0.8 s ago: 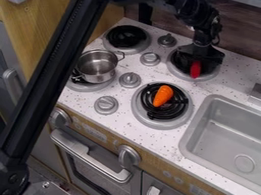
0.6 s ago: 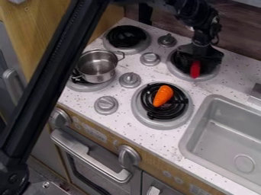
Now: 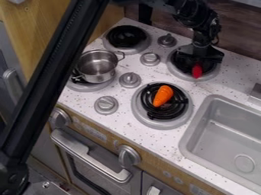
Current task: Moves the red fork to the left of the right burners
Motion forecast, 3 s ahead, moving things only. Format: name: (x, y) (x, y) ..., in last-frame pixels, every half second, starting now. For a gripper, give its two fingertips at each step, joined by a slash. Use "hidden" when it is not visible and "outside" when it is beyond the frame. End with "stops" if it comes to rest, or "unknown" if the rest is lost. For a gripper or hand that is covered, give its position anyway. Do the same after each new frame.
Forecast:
red-handled fork: (198, 62) (185, 64) (166, 66) (156, 67) (153, 68) stops
black robot gripper: (191, 68)/(205, 71) (177, 71)/(191, 73) (158, 73)/(171, 75) (146, 74)/(158, 77) (140, 75)/(152, 78) (138, 70)/(155, 75) (137, 66)/(159, 71)

